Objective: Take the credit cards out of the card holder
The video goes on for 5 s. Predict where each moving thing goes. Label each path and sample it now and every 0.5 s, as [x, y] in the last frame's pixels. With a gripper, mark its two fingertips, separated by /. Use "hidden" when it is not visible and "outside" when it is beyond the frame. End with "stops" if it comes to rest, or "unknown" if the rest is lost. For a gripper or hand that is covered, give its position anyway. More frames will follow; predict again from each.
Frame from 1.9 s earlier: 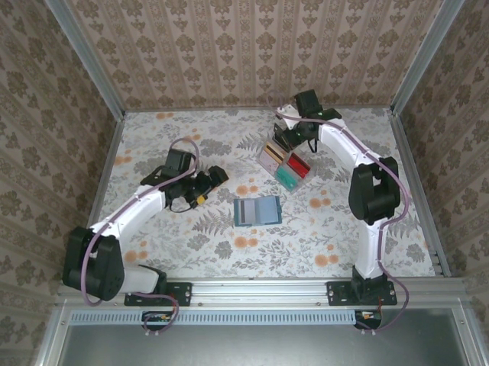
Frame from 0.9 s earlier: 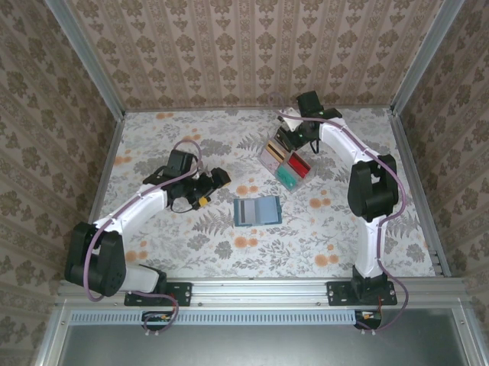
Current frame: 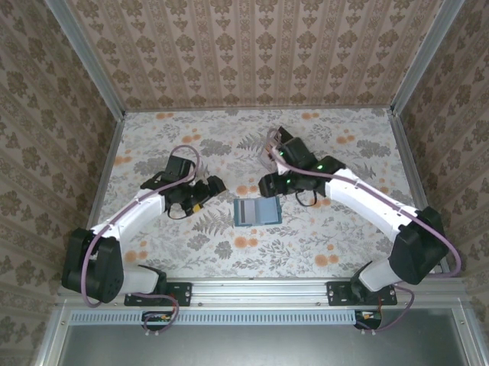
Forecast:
blue card holder: [258, 211] [258, 211] [258, 211] [258, 211] [258, 211] [258, 211] [258, 211] [256, 211] [254, 211] [252, 211] [247, 210]
white patterned credit card: hidden hidden hidden hidden [246, 212] [246, 212] [246, 212] [244, 212] [242, 212] [240, 212] [235, 211]
robot's left gripper: [202, 205]/[222, 191] [198, 206]/[217, 192] [198, 207]/[218, 193] [211, 208]/[224, 199] [233, 214]/[240, 210] [240, 215]/[245, 212] [240, 215]/[246, 212] [240, 217]/[246, 214] [242, 217]/[247, 214] [241, 213]/[242, 212] [234, 210]/[243, 207]
robot's right gripper: [263, 188]/[280, 184] [247, 214]/[264, 211] [251, 216]/[266, 213] [256, 216]/[267, 214] [257, 215]/[267, 214] [258, 215]/[267, 214] [258, 215]/[267, 214] [258, 215]/[266, 215] [256, 215]/[264, 215] [254, 213]/[265, 213] [260, 200]/[275, 201]

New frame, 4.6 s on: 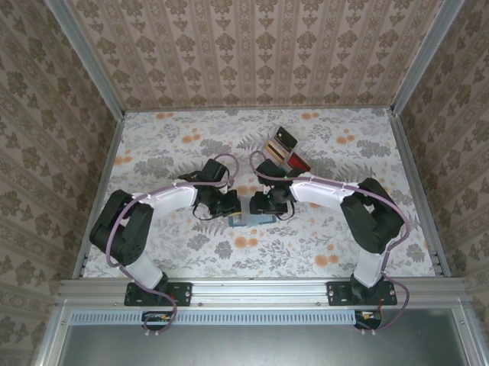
white patterned credit card: [244, 210] [245, 210] [251, 210] [251, 210] [251, 210] [251, 210] [251, 210] [251, 210] [249, 208] [243, 202] [236, 179]
robot's left gripper: [238, 212]/[239, 212] [238, 209]/[247, 205] [243, 202]/[257, 194] [235, 210]/[245, 204] [239, 208]/[246, 204] [241, 210]/[247, 206] [241, 210]/[248, 207] [245, 210]/[250, 207] [246, 207]/[247, 206] [236, 204]/[236, 204] [229, 177]/[229, 177]
robot's right gripper: [254, 212]/[267, 213] [262, 200]/[277, 202] [269, 198]/[283, 200] [260, 202]/[265, 202] [258, 205]/[263, 205] [259, 206]/[263, 206] [258, 206]/[262, 206] [258, 206]/[262, 206] [258, 206]/[262, 206] [258, 205]/[263, 206] [244, 174]/[256, 179]

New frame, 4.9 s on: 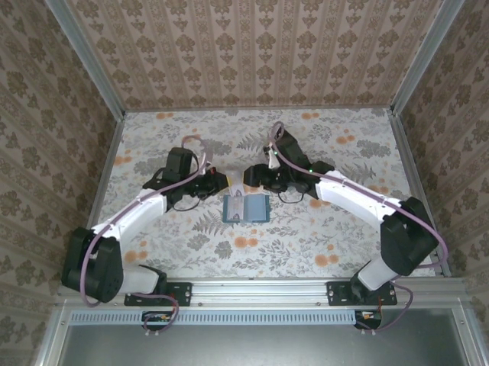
white patterned credit card: [236, 185] [235, 156] [234, 155] [250, 156] [267, 158] stops
robot's left gripper: [230, 184]/[230, 184] [232, 159]/[232, 159] [230, 157]/[230, 157] [212, 185]/[225, 171] [194, 203]/[215, 191] [193, 206]/[215, 194] [194, 208]/[215, 197] [195, 208]/[216, 196] [199, 207]/[220, 194] [213, 209]/[227, 201] [224, 207]/[232, 203]
robot's right gripper: [245, 180]/[258, 184] [240, 162]/[248, 169] [243, 155]/[245, 158] [256, 160]/[256, 160] [271, 153]/[271, 153] [271, 153]/[271, 153] [272, 159]/[274, 157] [273, 153]/[283, 148] [251, 187]/[266, 186] [241, 200]/[251, 203] [242, 207]/[248, 209]

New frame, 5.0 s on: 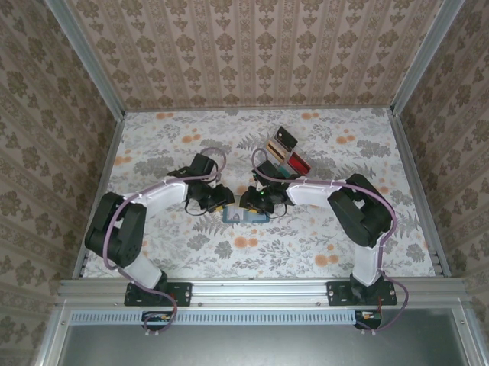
white patterned credit card: [235, 208] [235, 208] [235, 208] [236, 208] [236, 208] [237, 208] [239, 207] [242, 208] [243, 208] [246, 203] [252, 191]
robot's left gripper: [224, 207]/[232, 203] [226, 208]/[231, 206] [225, 210]/[229, 208] [225, 211]/[229, 209] [225, 211]/[229, 209] [226, 210]/[229, 209] [225, 210]/[231, 208] [226, 207]/[230, 206] [232, 211]/[235, 210] [232, 211]/[235, 210] [233, 207]/[242, 203]
robot's right gripper: [242, 207]/[248, 209] [243, 208]/[247, 209] [241, 205]/[245, 206] [242, 208]/[246, 210] [242, 208]/[245, 209] [243, 208]/[244, 208] [247, 206]/[247, 206] [250, 207]/[251, 207] [248, 207]/[252, 209] [249, 206]/[249, 207] [269, 191]/[270, 191]

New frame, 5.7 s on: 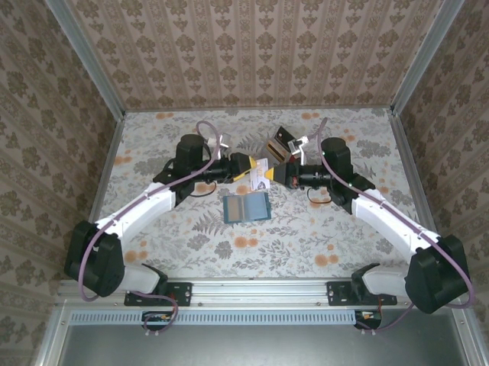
white patterned credit card: [260, 175] [263, 171] [263, 165] [263, 160] [267, 156] [268, 157] stops
robot's left gripper: [249, 170]/[255, 165] [257, 162]/[257, 161] [256, 155]/[256, 155] [253, 153]/[254, 151] [208, 183]/[226, 168] [195, 200]/[216, 186] [197, 203]/[217, 189] [198, 205]/[217, 191] [198, 207]/[217, 193] [198, 207]/[217, 193] [195, 214]/[214, 200]
robot's right gripper: [266, 175]/[266, 175] [270, 172]/[270, 173] [269, 163]/[269, 166] [268, 161]/[268, 161] [274, 151]/[274, 151] [273, 149]/[273, 149] [270, 154]/[271, 154] [271, 155]/[272, 155] [270, 158]/[271, 156] [270, 153]/[279, 148] [243, 204]/[261, 195]

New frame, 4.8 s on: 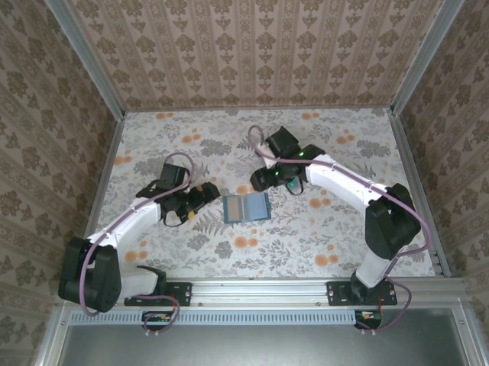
robot's left gripper: [197, 211]/[216, 197] [191, 217]/[211, 202] [195, 217]/[211, 205] [217, 215]/[224, 211] [225, 213]/[230, 210] [226, 214]/[231, 212] [231, 210]/[234, 208] [225, 209]/[230, 206] [225, 210]/[229, 208] [229, 211]/[232, 208] [229, 207]/[229, 207]
robot's right gripper: [256, 184]/[270, 178] [238, 208]/[257, 198] [242, 207]/[259, 198] [247, 205]/[260, 198] [247, 205]/[260, 198] [248, 205]/[260, 198] [248, 204]/[260, 199] [244, 206]/[261, 199] [247, 206]/[261, 198] [248, 206]/[261, 199] [252, 200]/[268, 194]

